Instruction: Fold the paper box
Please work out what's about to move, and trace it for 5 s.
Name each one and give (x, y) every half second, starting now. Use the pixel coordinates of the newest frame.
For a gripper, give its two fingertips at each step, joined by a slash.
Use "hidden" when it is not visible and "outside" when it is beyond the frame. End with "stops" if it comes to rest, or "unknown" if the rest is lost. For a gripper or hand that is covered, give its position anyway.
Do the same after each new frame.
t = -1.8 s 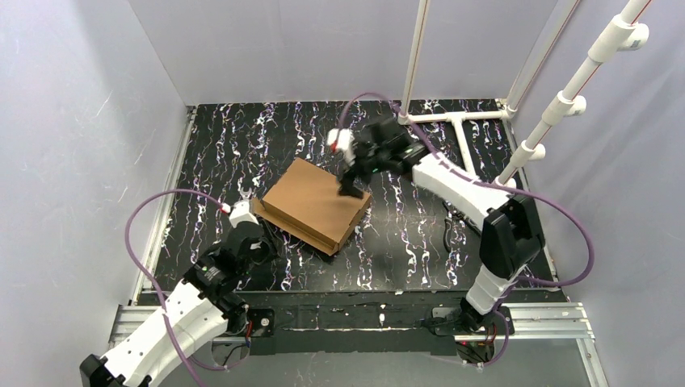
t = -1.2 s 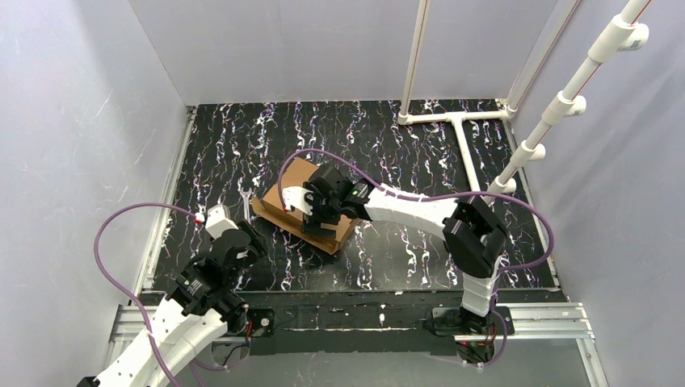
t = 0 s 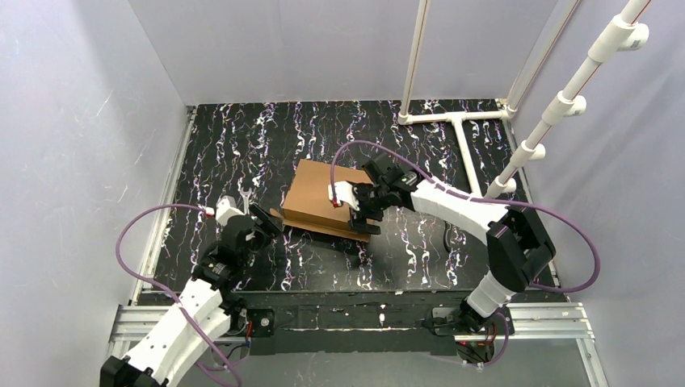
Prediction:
robot's left gripper: (262, 232)/(279, 218) (265, 222)/(278, 214) (269, 222)/(277, 217) (270, 215)/(276, 212) (277, 213)/(278, 213) (277, 219)/(278, 219) (277, 221)/(278, 220) stops
robot's right gripper: (357, 232)/(355, 206) (328, 202)/(332, 180) (325, 203)/(330, 183) (324, 204)/(330, 184) (323, 206)/(329, 186) (321, 204)/(329, 185) (317, 211)/(320, 186) (314, 234)/(311, 206) (339, 228)/(335, 198) (361, 252)/(357, 223) (357, 247)/(354, 220)

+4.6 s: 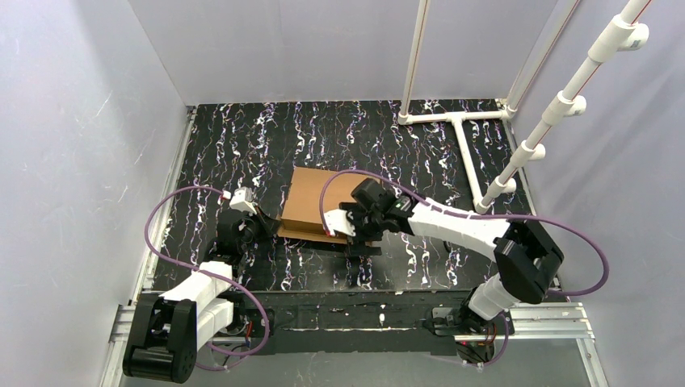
brown cardboard box: (329, 205) (330, 206) (330, 204) (327, 206) (326, 205) (323, 203) (319, 202) (318, 201) (324, 194) (327, 189) (327, 189)
robot's left gripper: (279, 222)/(281, 221) (282, 222)/(283, 222) (283, 222)/(284, 222) (282, 226)/(283, 226) (281, 227)/(282, 227) (279, 228)/(280, 228) (279, 230)/(280, 229) (280, 229)/(281, 229) (282, 207)/(283, 207) stops
robot's right gripper: (360, 250)/(356, 221) (358, 248)/(354, 221) (356, 243)/(354, 218) (352, 241)/(351, 216) (349, 238)/(349, 213) (346, 234)/(347, 210) (344, 231)/(345, 207) (343, 231)/(345, 207) (345, 225)/(348, 201) stops

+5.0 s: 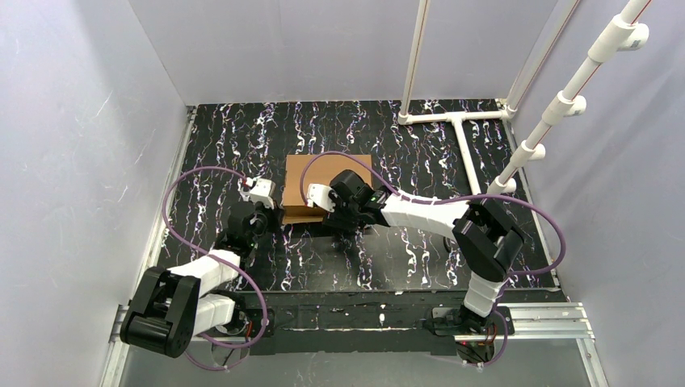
brown cardboard box: (327, 189) (327, 190) (327, 190) (334, 190) (340, 188) (345, 189) stops
robot's left gripper: (285, 209)/(286, 209) (287, 215)/(288, 215) (289, 218)/(290, 218) (292, 213)/(293, 213) (295, 206)/(296, 206) (300, 206)/(301, 206) (301, 209)/(302, 209) (301, 210)/(302, 210) stops
robot's right gripper: (345, 221)/(349, 198) (345, 220)/(350, 198) (345, 219)/(350, 197) (342, 232)/(345, 204) (342, 250)/(340, 222) (327, 215)/(329, 189) (319, 208)/(322, 185) (315, 207)/(317, 188) stops

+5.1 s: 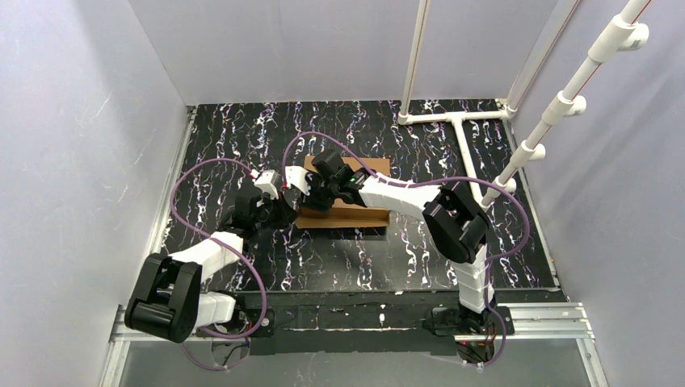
robot's left gripper: (297, 214)/(299, 214) (297, 214)/(298, 213) (295, 217)/(296, 217) (294, 217)/(295, 217) (294, 217)/(295, 217) (294, 217)/(295, 217) (294, 217)/(295, 217) (293, 219)/(294, 219) (294, 220)/(296, 220) (291, 224)/(295, 223) (297, 233)/(299, 233)

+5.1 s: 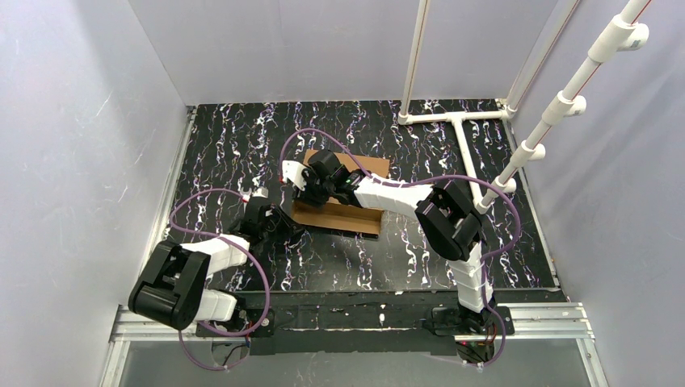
robot's left gripper: (300, 227)/(301, 226) (297, 223)/(299, 222) (290, 213)/(292, 212) (293, 204)/(294, 203) (285, 210)/(290, 206) (282, 223)/(296, 208) (302, 233)/(313, 221) (316, 245)/(330, 237) (326, 254)/(342, 246) (340, 244)/(345, 241) (352, 231)/(354, 229)
robot's right gripper: (308, 200)/(312, 185) (308, 199)/(313, 184) (308, 198)/(313, 183) (309, 200)/(315, 181) (317, 203)/(324, 181) (333, 193)/(338, 167) (367, 170)/(377, 147) (388, 172)/(399, 151) (396, 149)/(410, 132) (395, 148)/(398, 144) (389, 153)/(391, 151)

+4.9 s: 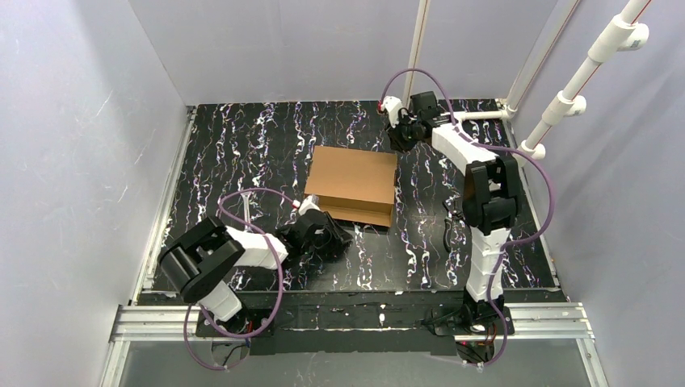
brown cardboard box: (350, 186) (347, 184) (346, 184) (342, 185) (340, 187) (339, 185) (339, 183) (336, 184) (334, 186) stops
robot's left gripper: (347, 238)/(351, 236) (347, 225)/(349, 223) (337, 218)/(339, 216) (323, 227)/(326, 224) (321, 241)/(322, 241) (332, 233)/(333, 232) (331, 231)/(333, 231) (333, 229)/(334, 228) (319, 233)/(326, 229) (290, 232)/(297, 228) (283, 184)/(286, 182)
robot's right gripper: (392, 147)/(395, 144) (389, 162)/(390, 160) (390, 182)/(390, 181) (389, 191)/(392, 189) (384, 193)/(388, 190) (384, 191)/(387, 189) (382, 189)/(385, 187) (382, 188)/(385, 186) (380, 193)/(386, 188) (380, 194)/(389, 186) (364, 168)/(372, 161)

